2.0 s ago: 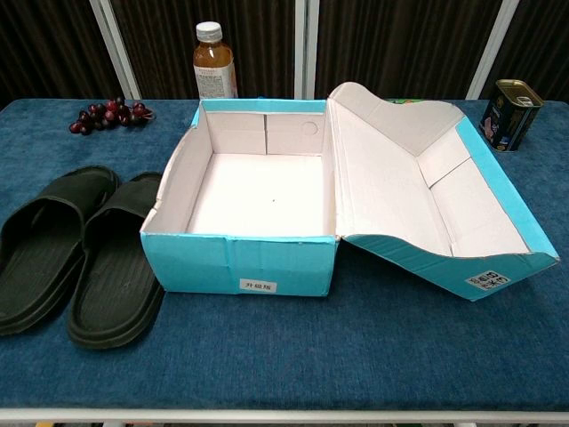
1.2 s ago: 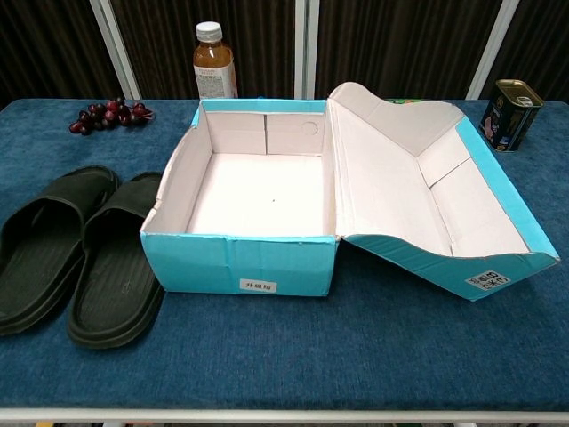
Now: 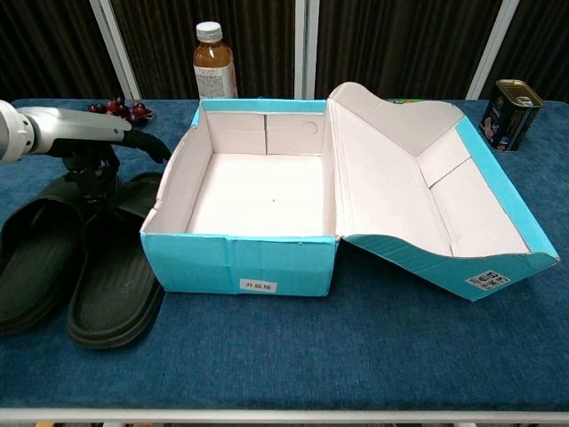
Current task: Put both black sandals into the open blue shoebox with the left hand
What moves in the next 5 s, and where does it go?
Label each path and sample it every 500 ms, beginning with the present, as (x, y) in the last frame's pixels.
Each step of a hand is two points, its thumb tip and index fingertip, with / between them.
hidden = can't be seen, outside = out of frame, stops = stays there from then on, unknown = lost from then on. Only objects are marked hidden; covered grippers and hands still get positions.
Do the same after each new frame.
black sandal: (122, 258) (122, 260) (116, 252) (79, 181) (156, 78) (268, 103) (284, 145) (296, 173) (304, 193) stops
left robot hand: (117, 218)/(171, 161) (127, 225)/(174, 178) (123, 213)/(158, 178) (74, 135)/(100, 101) (145, 46)/(155, 7) (260, 69)/(263, 32) (270, 119)/(284, 70) (281, 147)/(294, 104) (287, 165)/(296, 124) (289, 161)/(291, 96) (232, 143)/(239, 62)

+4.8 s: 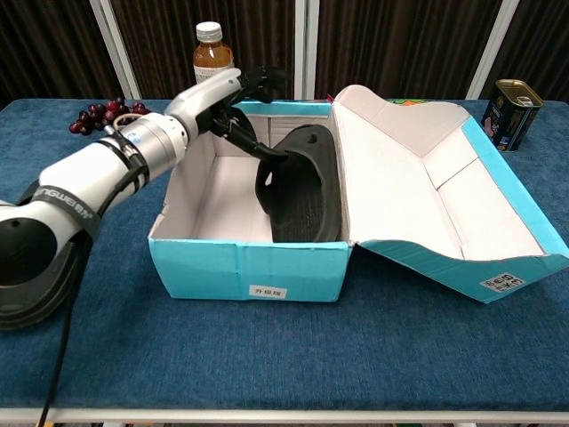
black sandal: (41, 245) (41, 245) (41, 245) (37, 250) (67, 174) (152, 89) (219, 117) (229, 158) (229, 182) (231, 186) (232, 187)
left robot hand: (287, 156)/(284, 79) (149, 124)/(171, 37) (58, 193)/(99, 120) (33, 212)/(75, 172) (61, 134)/(89, 103) (149, 50)/(160, 17) (211, 81)/(224, 33) (222, 126)/(238, 78) (224, 157)/(235, 112) (228, 169)/(241, 108) (210, 169)/(241, 101)

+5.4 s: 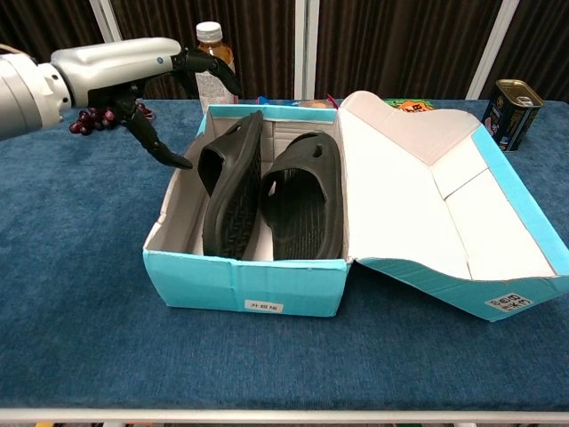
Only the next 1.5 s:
left robot hand: (191, 166)/(240, 94) (196, 192)/(238, 157) (200, 214)/(242, 180) (127, 108)/(154, 59)

